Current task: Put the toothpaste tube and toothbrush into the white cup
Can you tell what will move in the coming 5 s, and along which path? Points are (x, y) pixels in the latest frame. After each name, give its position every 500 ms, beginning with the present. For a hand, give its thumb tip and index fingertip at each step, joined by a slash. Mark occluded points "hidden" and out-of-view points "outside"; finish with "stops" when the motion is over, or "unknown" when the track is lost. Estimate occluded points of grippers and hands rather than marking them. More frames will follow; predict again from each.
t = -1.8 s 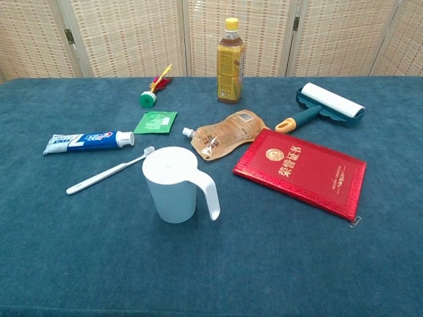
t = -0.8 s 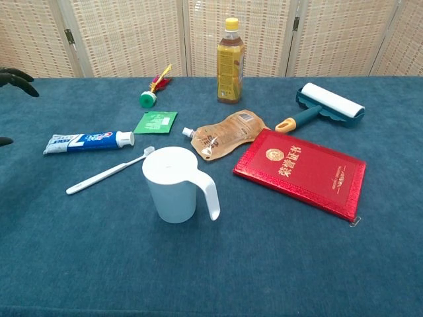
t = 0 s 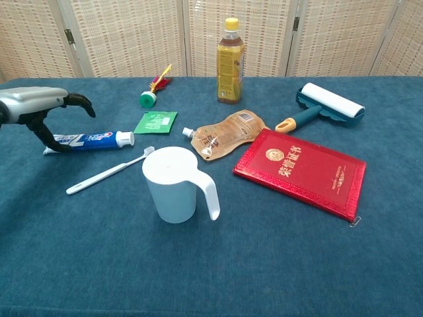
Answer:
blue and white toothpaste tube: (89, 142) (89, 142) (89, 142) (102, 135) (121, 122) (126, 110) (102, 108) (79, 114) (65, 136) (54, 162) (52, 161)
five-fingered robot hand: (70, 149)/(94, 116) (98, 149)/(116, 124) (109, 152)/(118, 131) (120, 140)/(125, 120) (134, 119)/(138, 100) (135, 104)/(134, 88) (109, 108)/(112, 94) (84, 92)/(89, 86) (72, 113)/(83, 103) (62, 145)/(81, 127) (75, 157)/(87, 138)

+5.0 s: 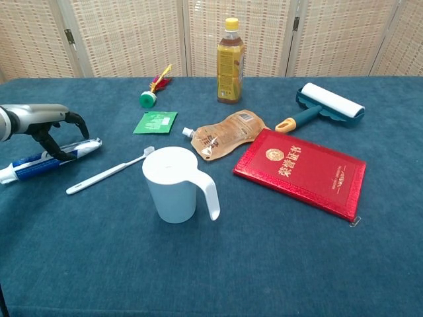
blue and white toothpaste tube: (52, 161) (54, 162) (54, 166) (55, 163) (56, 144) (74, 100) (98, 69) (121, 69) (147, 95) (165, 124) (170, 149)
five-fingered robot hand: (75, 157)/(87, 138) (67, 160)/(78, 141) (79, 166)/(81, 150) (74, 169)/(82, 148) (71, 143)/(76, 121) (74, 89)/(74, 74) (89, 51)/(90, 41) (112, 51)/(114, 37) (142, 82)/(148, 65) (163, 116)/(172, 99) (164, 145)/(182, 117)

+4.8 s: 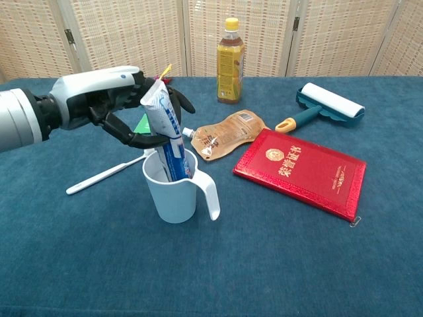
blue and white toothpaste tube: (169, 144) (171, 157) stops
white toothbrush: (110, 172) (110, 172) (110, 172) (110, 172) (110, 172) (110, 172) (110, 172) (110, 172) (110, 172) (108, 170) (104, 164)
five-fingered robot hand: (169, 140)/(177, 124) (156, 153)/(188, 107) (122, 117)/(152, 69) (77, 91)/(98, 63) (82, 144)/(105, 111) (101, 178)/(131, 130) (102, 177)/(130, 130) (109, 175)/(135, 128) (112, 175)/(137, 128) (102, 177)/(127, 132) (94, 166)/(114, 123)

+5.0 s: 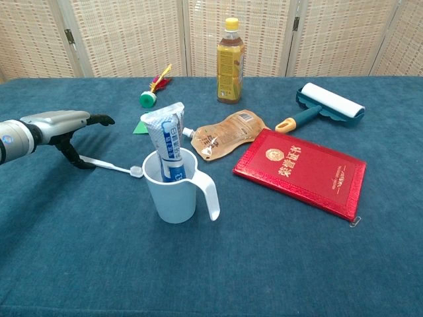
white toothbrush: (104, 164) (106, 166) (106, 167) (106, 167) (102, 168) (102, 168) (103, 166) (105, 166) (98, 136) (96, 91) (120, 62)
five-fingered robot hand: (94, 166)/(114, 123) (94, 163)/(112, 136) (92, 165)/(107, 147) (91, 169)/(104, 156) (82, 177)/(92, 164) (97, 172)/(101, 160) (101, 172)/(103, 163) (102, 171)/(104, 163) (95, 142)/(95, 133) (95, 102)/(94, 91) (121, 75)/(119, 65)

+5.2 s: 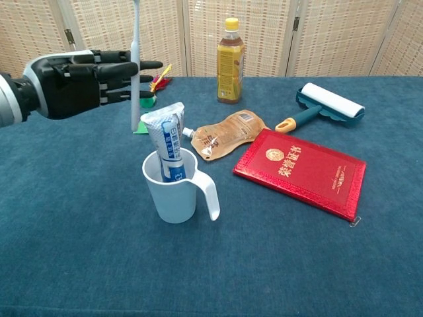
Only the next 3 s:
white toothbrush: (135, 56) (170, 59) (180, 83) (182, 129) (182, 153) stops
five-fingered robot hand: (137, 69)/(136, 61) (172, 69)/(170, 62) (182, 93)/(180, 83) (178, 117)/(188, 99) (147, 108)/(164, 82) (82, 98)/(97, 71) outside

